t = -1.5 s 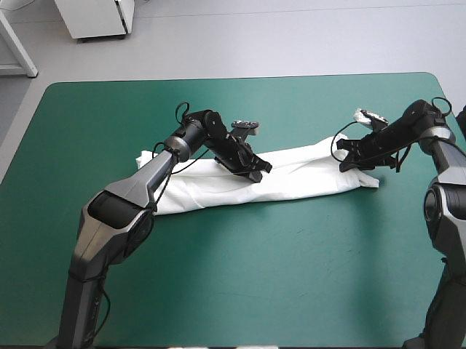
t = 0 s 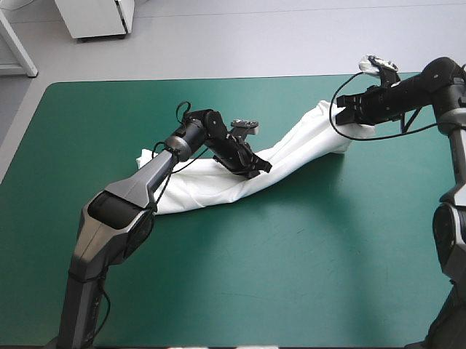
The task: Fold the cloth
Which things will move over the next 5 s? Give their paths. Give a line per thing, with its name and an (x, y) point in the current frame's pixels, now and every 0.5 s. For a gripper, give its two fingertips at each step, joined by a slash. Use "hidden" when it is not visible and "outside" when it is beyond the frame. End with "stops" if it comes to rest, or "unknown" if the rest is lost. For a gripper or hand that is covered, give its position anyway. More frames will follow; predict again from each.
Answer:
white cloth: (255, 167) (251, 169) (238, 172) (223, 175) (206, 177) (196, 179) stops
left gripper: (256, 177)/(259, 174) (250, 171)/(254, 167) (228, 141)/(232, 137) (193, 117)/(197, 113) (163, 129)/(168, 124) (146, 143)/(151, 137) (142, 149)/(147, 144) (140, 149)/(145, 144) (146, 149)/(151, 144) (159, 150)/(166, 141) (155, 154)/(168, 131)
right gripper: (337, 123)/(337, 119) (331, 124)/(330, 120) (307, 126)/(306, 121) (267, 134)/(266, 130) (209, 156)/(207, 153) (169, 181)/(167, 177) (160, 194)/(157, 185) (189, 161)/(185, 145) (256, 133)/(253, 112) (276, 178)/(277, 156) (254, 171)/(256, 151)

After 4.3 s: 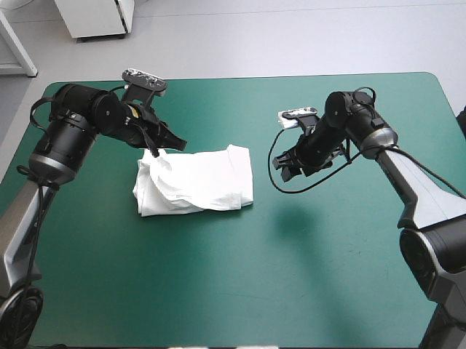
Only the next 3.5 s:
white cloth: (194, 181) (194, 181) (194, 181) (189, 182) (188, 183) (247, 164) (321, 168) (373, 179)
left gripper: (160, 149)/(165, 145) (157, 153)/(167, 135) (152, 143)/(164, 118) (148, 137)/(161, 111) (143, 135)/(156, 108) (143, 135)/(155, 107) (147, 136)/(159, 108) (147, 136)/(159, 108)
right gripper: (285, 181)/(285, 159) (262, 174)/(264, 153) (246, 172)/(248, 151) (237, 178)/(238, 167) (240, 180)/(239, 176) (296, 159)/(295, 154) (372, 172)/(372, 168) (428, 191)/(428, 186)

